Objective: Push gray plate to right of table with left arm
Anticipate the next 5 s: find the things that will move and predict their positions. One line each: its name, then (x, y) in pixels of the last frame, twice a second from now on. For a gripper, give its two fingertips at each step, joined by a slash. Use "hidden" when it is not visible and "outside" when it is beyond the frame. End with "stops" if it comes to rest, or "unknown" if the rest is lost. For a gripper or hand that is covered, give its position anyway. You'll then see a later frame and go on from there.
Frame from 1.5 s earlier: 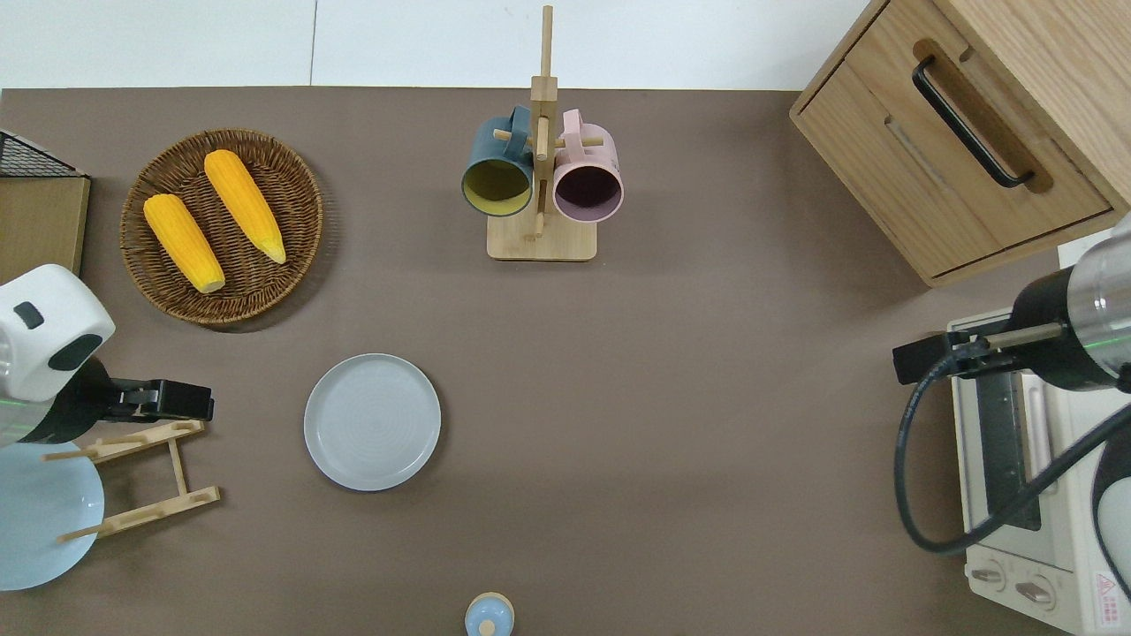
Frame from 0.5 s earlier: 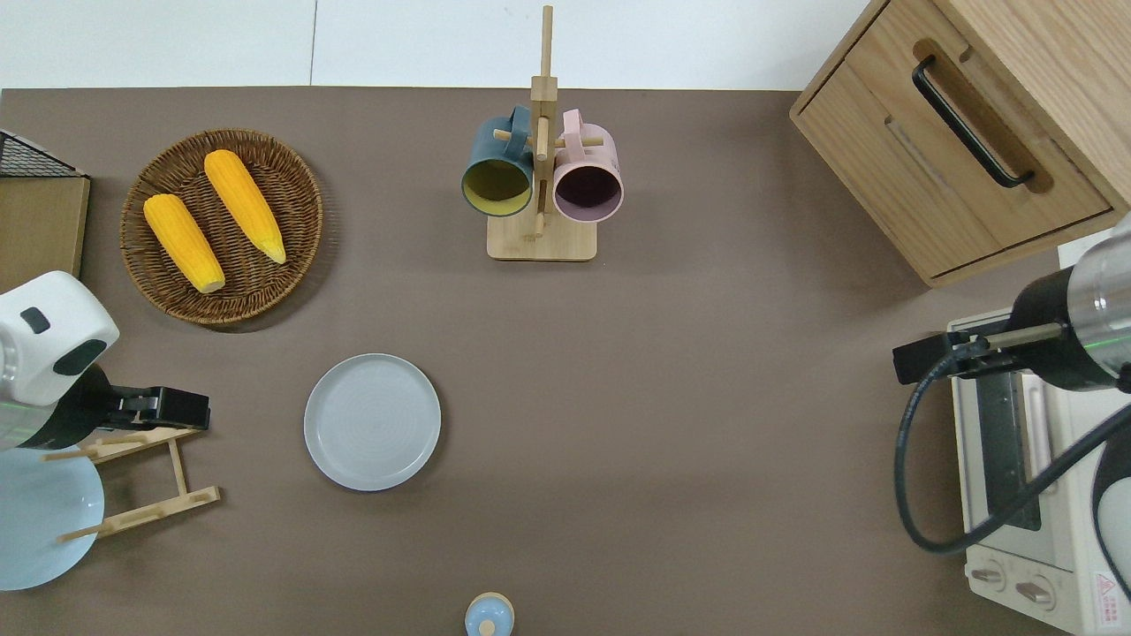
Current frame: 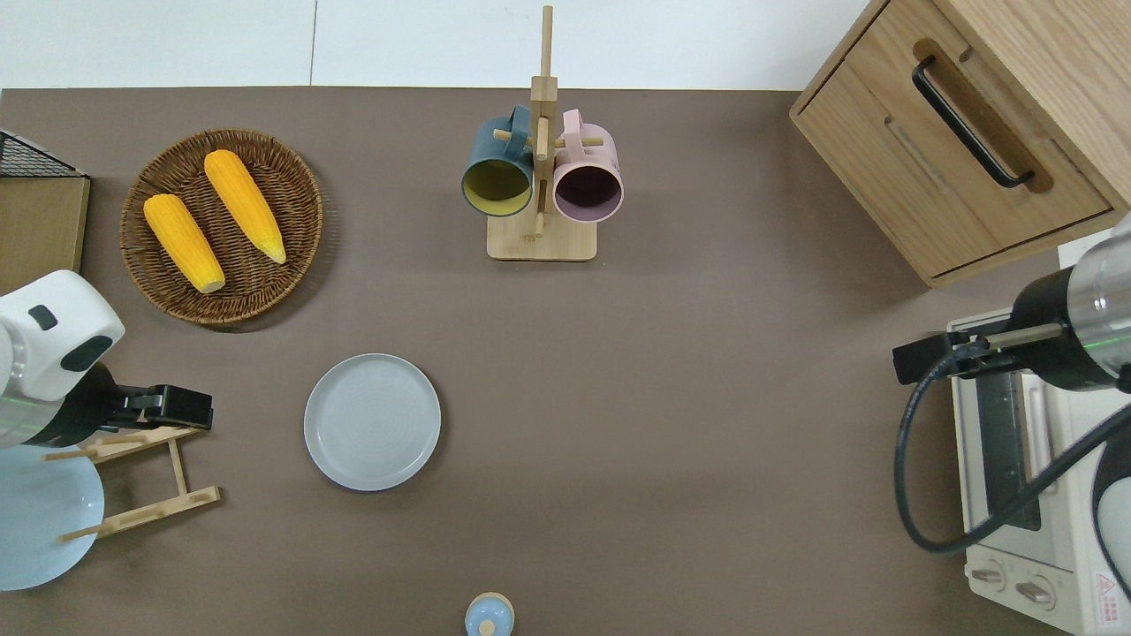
robot's left gripper: (208, 421)/(121, 424) (214, 430)/(131, 435) (237, 424)/(159, 429) (269, 424)/(198, 430) (282, 429)/(214, 436) (305, 434)/(240, 443) (333, 435)/(271, 444) (339, 436)/(284, 445) (324, 439)/(313, 441) (321, 438)/(318, 438) (326, 438)/(324, 439)

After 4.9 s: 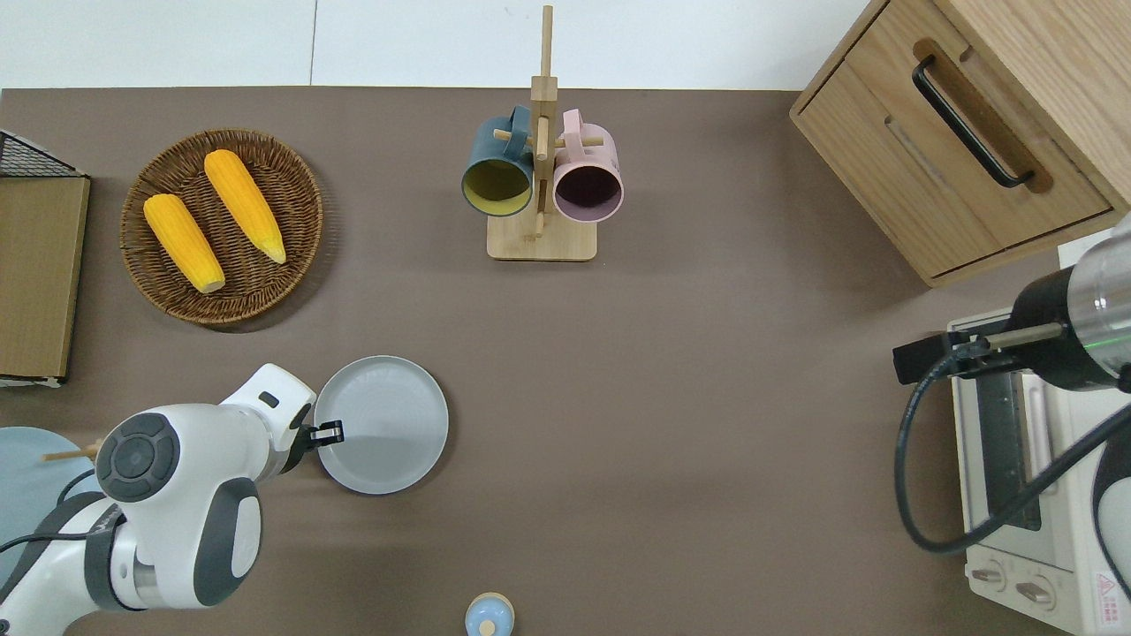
gray plate: (380, 424) (437, 426) (495, 428) (560, 430) (622, 431) (655, 429) (672, 426) (689, 423) stops
robot's left gripper: (323, 438)/(321, 439) (377, 446)/(374, 447) (434, 448)/(432, 449) (499, 451)/(496, 452) (567, 453)/(565, 454) (614, 454)/(612, 455) (619, 453)/(617, 454) (642, 445)/(600, 462) (643, 438)/(586, 461) (603, 411)/(537, 435) (522, 408)/(441, 431)

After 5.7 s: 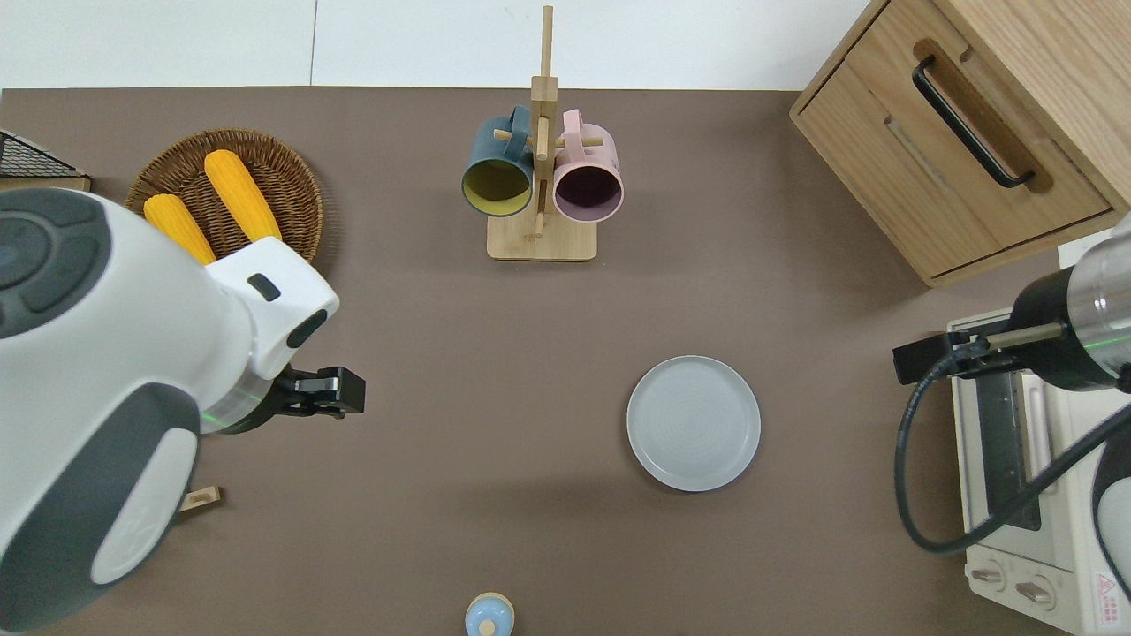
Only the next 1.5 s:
robot's left gripper: (335, 408)/(236, 411) (203, 404)/(105, 395) (161, 395)/(67, 388) (197, 407)/(109, 405)

